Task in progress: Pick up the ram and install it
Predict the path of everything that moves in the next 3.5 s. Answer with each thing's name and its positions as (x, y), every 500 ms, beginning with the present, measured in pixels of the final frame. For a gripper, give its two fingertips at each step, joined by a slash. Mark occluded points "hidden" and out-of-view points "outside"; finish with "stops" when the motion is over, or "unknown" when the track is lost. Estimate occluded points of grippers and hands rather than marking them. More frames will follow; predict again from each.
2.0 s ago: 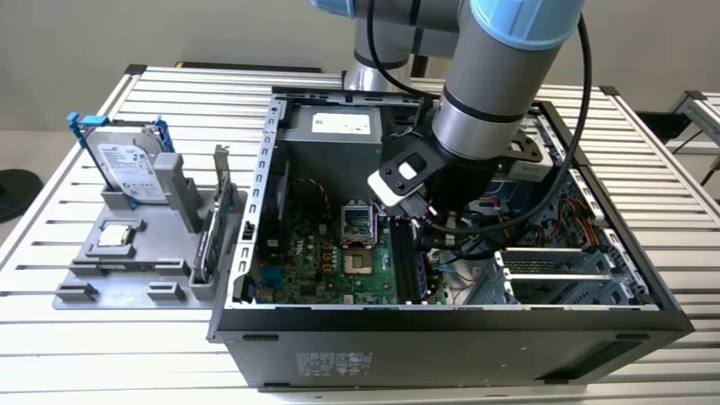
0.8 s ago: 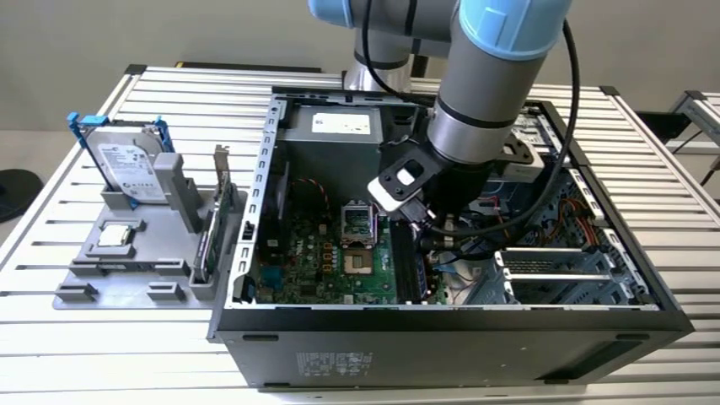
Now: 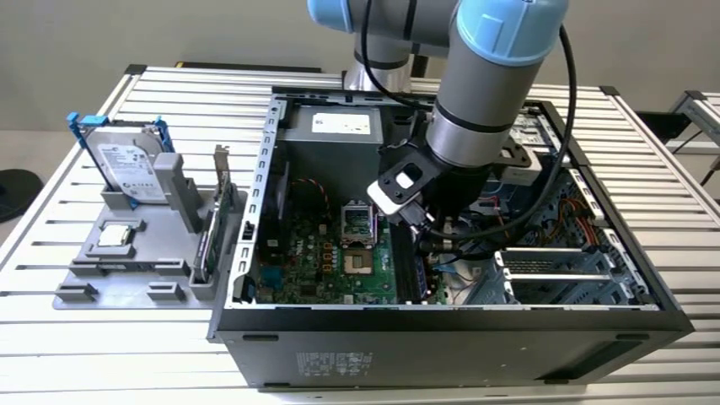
RAM stick: (426, 243) (426, 244) (425, 245) (425, 245) (426, 243) (430, 232) (433, 224) (435, 218)
gripper: (421, 252)/(421, 252) (421, 252)/(421, 252) (420, 255)/(420, 255) (420, 255)/(420, 255) (421, 251)/(421, 251) (425, 242)/(425, 242) (428, 232)/(428, 232) (429, 230)/(429, 230)

